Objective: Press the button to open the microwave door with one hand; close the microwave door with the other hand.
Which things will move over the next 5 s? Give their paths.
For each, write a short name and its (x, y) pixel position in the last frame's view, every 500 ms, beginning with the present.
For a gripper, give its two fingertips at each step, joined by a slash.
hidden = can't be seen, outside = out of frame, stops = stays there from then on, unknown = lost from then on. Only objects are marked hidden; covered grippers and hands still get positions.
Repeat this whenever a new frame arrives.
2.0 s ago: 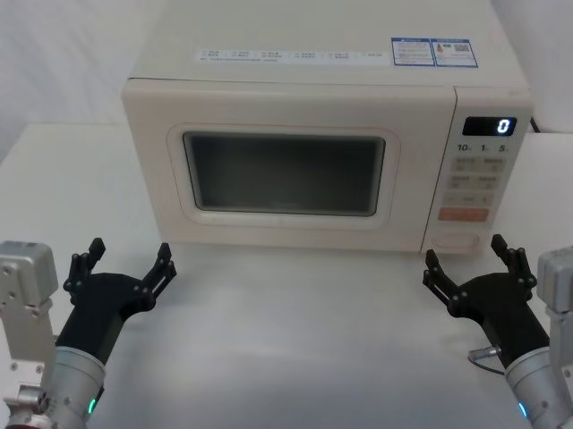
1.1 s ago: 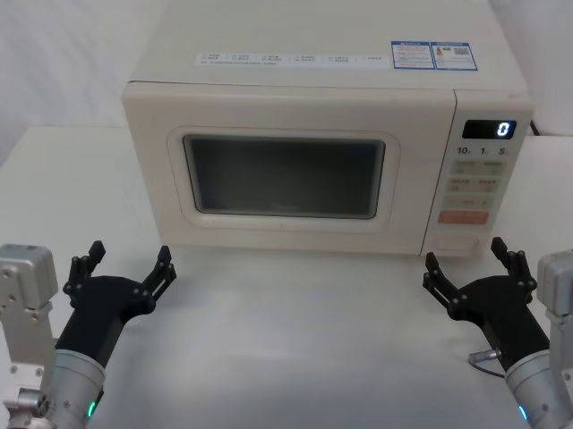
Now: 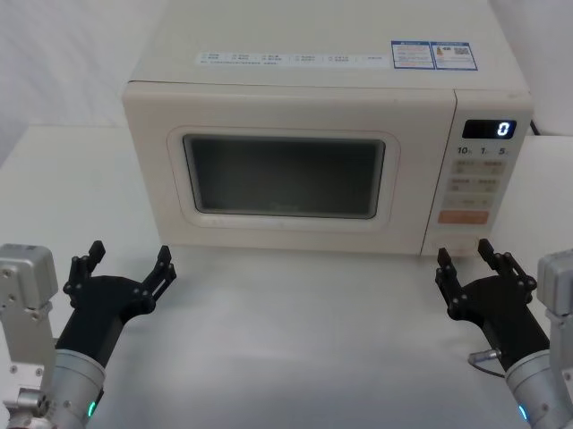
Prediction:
right gripper: (442, 250)/(483, 241) (459, 249)/(470, 247) (463, 249)/(472, 247) (467, 248)/(474, 247) (463, 253)/(469, 252) (448, 262)/(454, 261) (441, 259)/(447, 258) (442, 251)/(448, 250) (448, 243)/(455, 242) (448, 239)/(455, 238) (446, 236)/(452, 236)

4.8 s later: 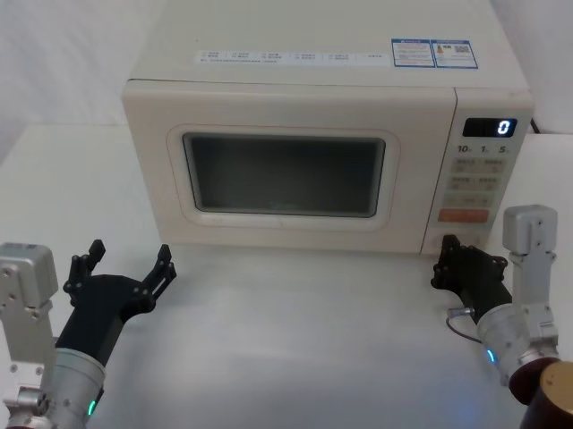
cream microwave door: (288, 166) (287, 165) (287, 165) (266, 214) (224, 247) (181, 256) stops
right gripper: (447, 237)/(453, 237) (445, 235)/(451, 235) (443, 234)/(450, 233) (441, 235)/(448, 234) (444, 239)/(451, 238) (451, 242)/(458, 241) (463, 239)/(470, 238) (507, 227)/(513, 225) (546, 221)/(553, 219) (547, 219)/(559, 216) (535, 218)/(559, 213)

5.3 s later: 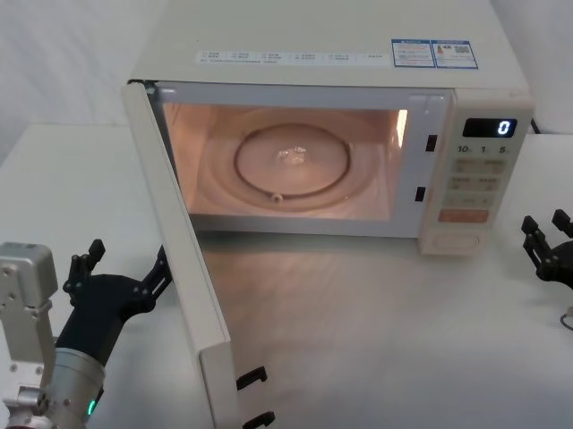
left gripper: (98, 242)/(165, 247) (98, 242)/(165, 247) (98, 242)/(165, 247) (98, 242)/(165, 247) (98, 242)/(165, 247) (103, 243)/(160, 247) (114, 244)/(147, 247) (125, 246)/(135, 247) (132, 248)/(139, 248) (124, 242)/(133, 244) (103, 249)/(112, 253)
right gripper: (527, 218)/(559, 212) (522, 220)/(564, 211) (517, 222)/(570, 210) stops

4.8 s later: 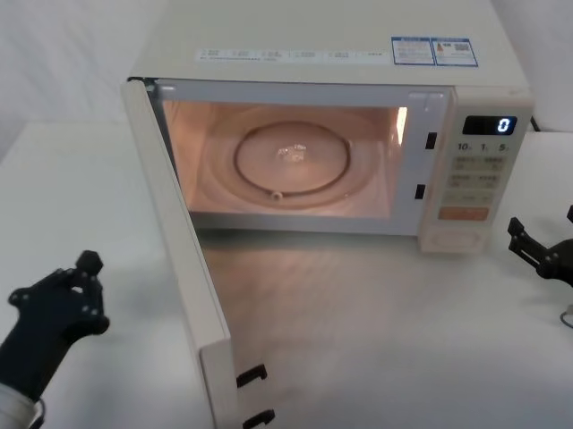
cream microwave door: (183, 256) (184, 256) (199, 256) (231, 247) (258, 223) (285, 199) (291, 180) (290, 172) (290, 169) stops
left gripper: (87, 254)/(96, 256) (127, 242)/(136, 248) (167, 233)/(176, 241) (211, 218)/(220, 226) (260, 190)/(268, 198) (309, 163)/(316, 169) (340, 141)/(346, 146) (349, 130)/(355, 136) (351, 126)/(357, 131) (352, 122)/(358, 127) (351, 120)/(358, 124)

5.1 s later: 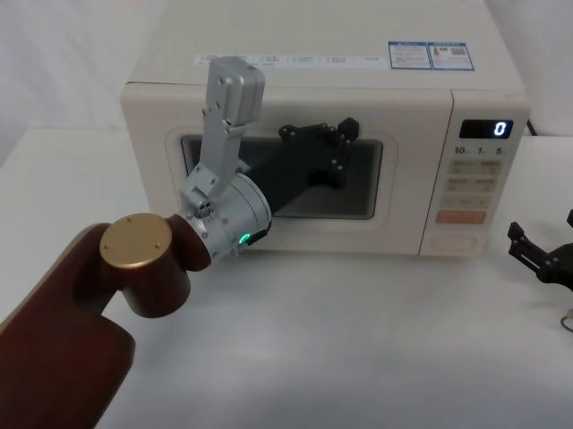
left gripper: (350, 121)/(356, 125) (374, 138)/(381, 143) (305, 170)/(313, 174) (195, 197)/(203, 200) (112, 228)/(120, 228) (86, 243)/(93, 243) (100, 251)/(107, 251) (112, 255)/(122, 256) (103, 251)/(131, 255) (91, 248)/(144, 255) (87, 248)/(147, 255)

